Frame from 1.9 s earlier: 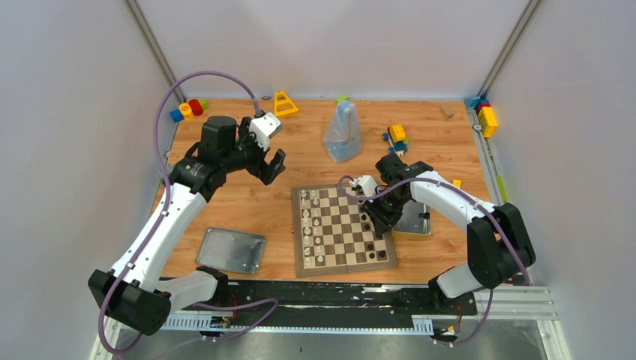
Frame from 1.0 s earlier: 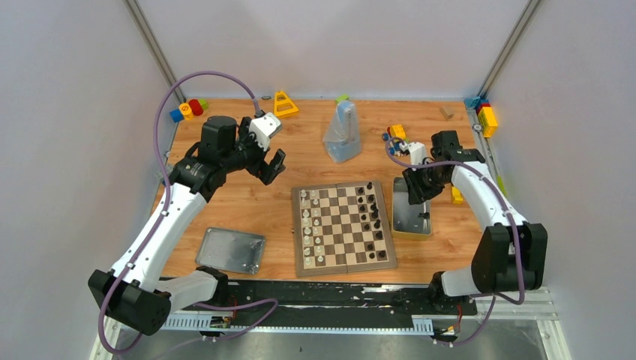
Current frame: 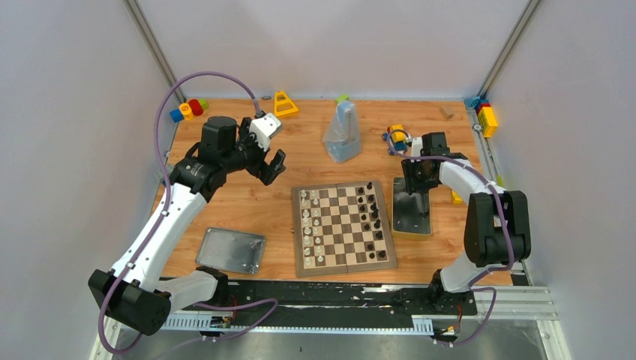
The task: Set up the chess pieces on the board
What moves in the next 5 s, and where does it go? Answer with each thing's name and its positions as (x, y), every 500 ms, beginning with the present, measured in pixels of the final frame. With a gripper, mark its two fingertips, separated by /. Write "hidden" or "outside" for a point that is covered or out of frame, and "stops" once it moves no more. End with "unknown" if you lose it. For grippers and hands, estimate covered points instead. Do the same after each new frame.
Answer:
black chess piece: hidden hidden hidden hidden hidden (355, 190) (346, 195) (340, 199) stops
robot's left gripper: (264, 146)/(285, 167) (265, 147)/(285, 168) (265, 148)/(285, 169) (265, 148)/(285, 169) (266, 148)/(286, 170) (297, 165)/(305, 188) (332, 178)/(330, 204) (340, 185)/(336, 206) (344, 189)/(341, 204) (344, 192)/(342, 202) (344, 195)/(343, 199)
robot's right gripper: (408, 191)/(418, 188) (408, 192)/(417, 190) (408, 192)/(415, 191) (412, 192)/(414, 191) (412, 192)/(414, 192) (375, 191)/(376, 190) (344, 204)/(344, 202) stops

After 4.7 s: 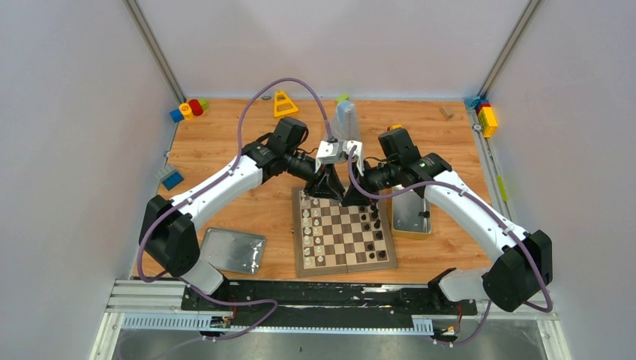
black chess piece: (340, 199) (340, 199) (340, 179) (340, 159) (339, 156) (339, 153) (341, 156) (344, 159) hidden hidden hidden
robot's left gripper: (345, 193)/(343, 200) (343, 196)/(342, 199) (336, 174)/(336, 177) (336, 151)/(336, 154) (336, 146)/(336, 148) (337, 146)/(337, 149) (339, 148)/(339, 150) (339, 149)/(340, 155) (296, 131)/(306, 147) (277, 135)/(295, 152) (264, 142)/(284, 158)
robot's right gripper: (342, 204)/(342, 202) (343, 203)/(343, 201) (350, 182)/(357, 168) (345, 153)/(352, 143) (343, 154)/(345, 148) (342, 154)/(343, 151) (341, 154)/(342, 152) (343, 156)/(344, 155) (373, 193)/(374, 192) (392, 228)/(393, 226) (390, 241)/(390, 239)

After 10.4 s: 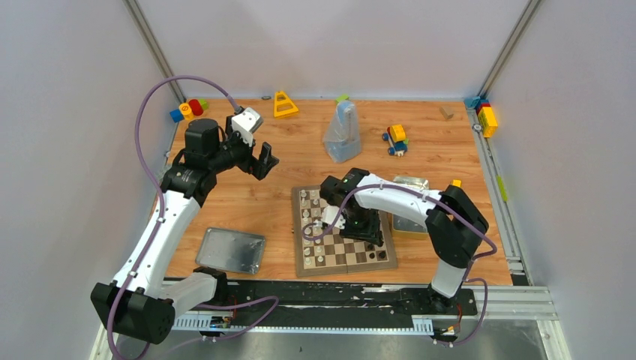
robot's right gripper: (377, 243)/(378, 237) (388, 211)/(392, 203) (414, 211)/(418, 205) (418, 217)/(420, 211) (418, 215)/(421, 209) (421, 215)/(422, 212) (417, 212)/(418, 210) (400, 186)/(401, 185) (355, 207)/(356, 205) (333, 218)/(333, 216) (331, 217)/(332, 215)

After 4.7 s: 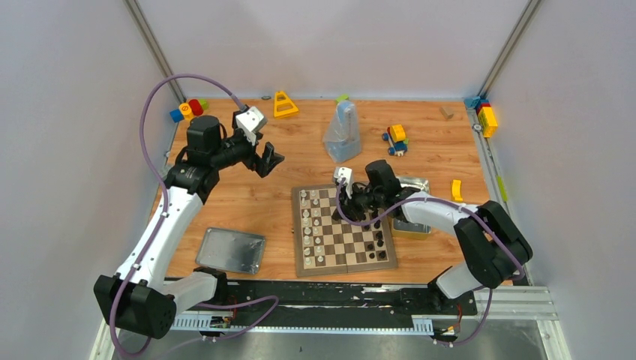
robot's right gripper: (332, 216)/(332, 214) (331, 218)/(332, 216) (332, 219)/(333, 217) (333, 220)/(334, 215) (333, 215)/(335, 209) (332, 220)/(333, 214) (332, 219)/(333, 217) (336, 215)/(337, 213) (355, 228)/(355, 226) (362, 236)/(363, 234) (364, 237)/(365, 235)

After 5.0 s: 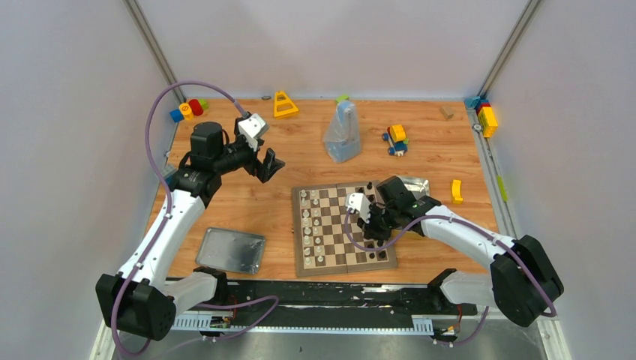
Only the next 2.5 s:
robot's left gripper: (265, 142)/(284, 162) (265, 142)/(284, 162) (265, 143)/(284, 163) (259, 141)/(280, 160) (236, 135)/(263, 149) (209, 140)/(240, 148)
robot's right gripper: (364, 237)/(365, 234) (365, 238)/(366, 234) (365, 238)/(366, 232) (366, 202)/(380, 179) (408, 153)/(435, 142) (428, 150)/(459, 149)

